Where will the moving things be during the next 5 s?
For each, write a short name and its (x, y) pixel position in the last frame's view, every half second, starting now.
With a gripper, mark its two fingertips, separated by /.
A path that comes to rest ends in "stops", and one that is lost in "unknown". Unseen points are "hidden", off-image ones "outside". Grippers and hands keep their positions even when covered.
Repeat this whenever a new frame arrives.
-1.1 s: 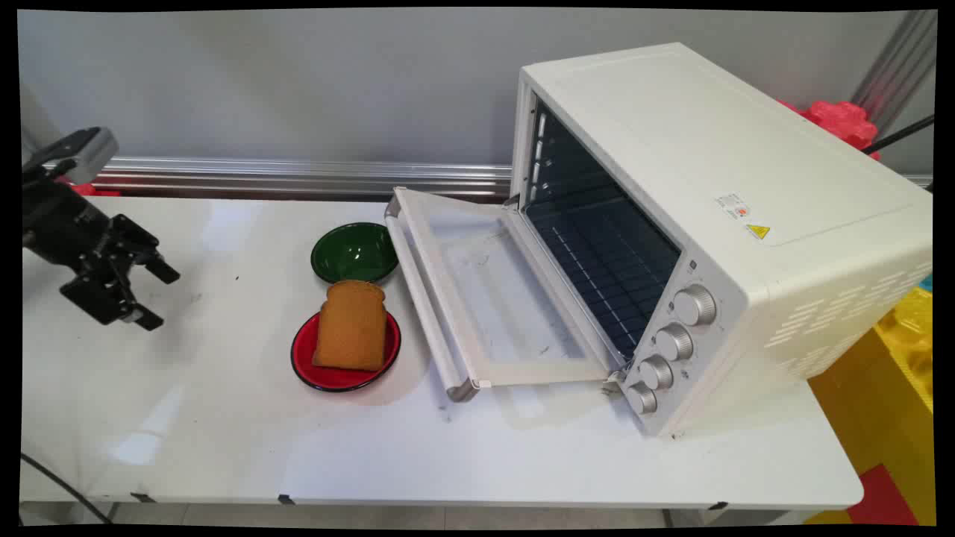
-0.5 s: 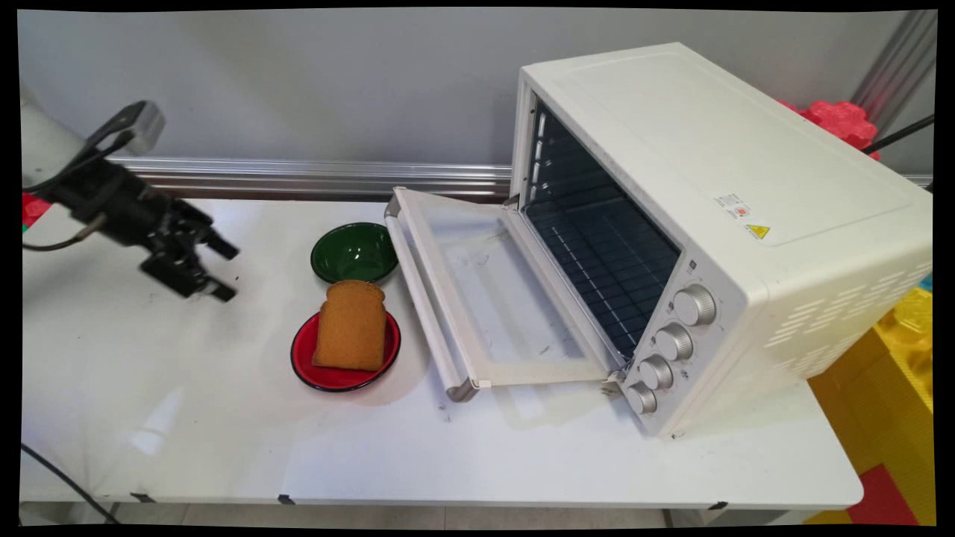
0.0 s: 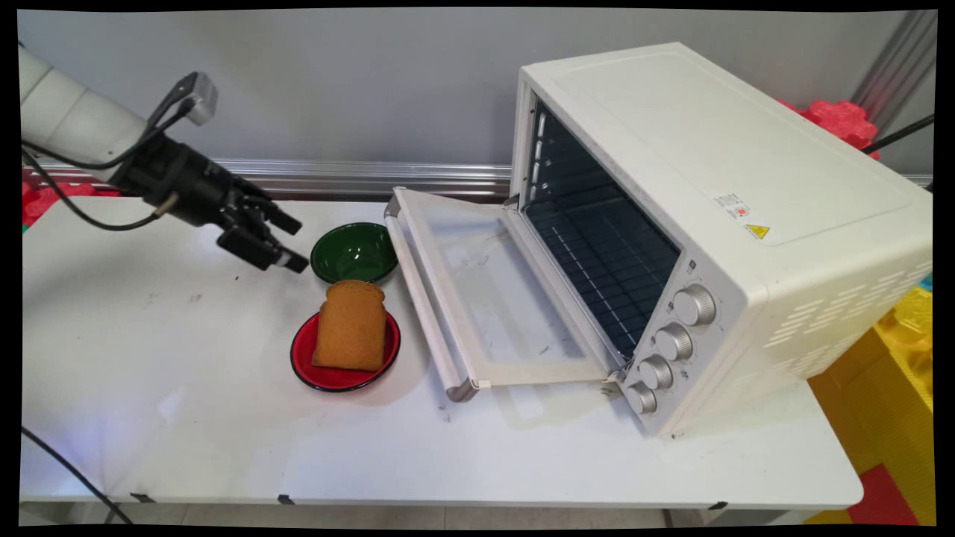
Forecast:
toaster oven glass door: (488, 286) (488, 286) (488, 286) (488, 286) (488, 286) (488, 286) (488, 286) (488, 286) (488, 286) (492, 280) (500, 268)
black robot gripper: (303, 267)/(297, 228) (330, 257)/(323, 226) (343, 251)/(345, 243) (350, 262)/(352, 254) (369, 274)/(370, 267) (385, 282)/(387, 274) (399, 288)/(401, 281) (406, 291)/(408, 283) (415, 288)/(417, 280) (419, 276)/(420, 269) (430, 261)/(431, 254)

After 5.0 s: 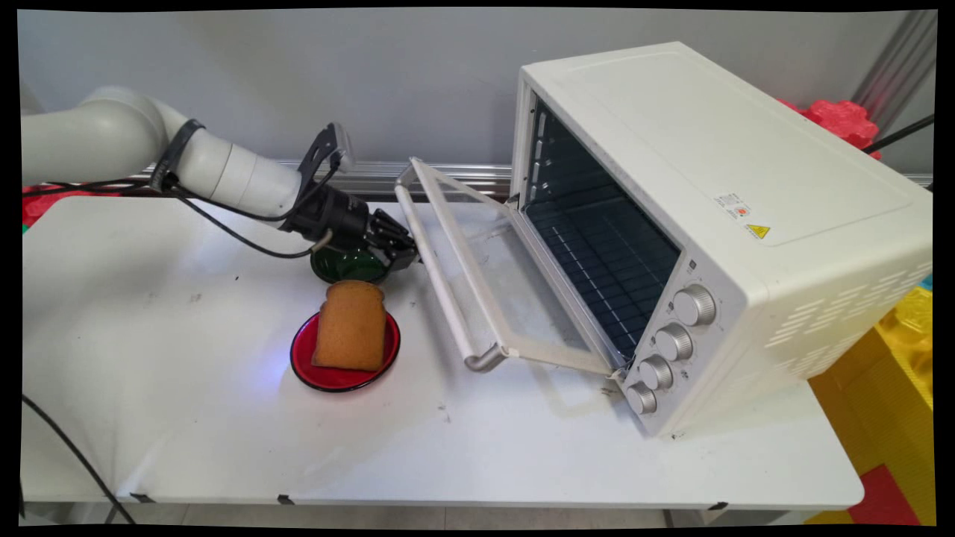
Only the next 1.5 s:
toaster oven glass door: (500, 268) (510, 259) (518, 252) (526, 247)
black robot gripper: (430, 261)/(431, 254) (448, 240)/(448, 233) (459, 227)/(459, 220) (466, 216)/(466, 209)

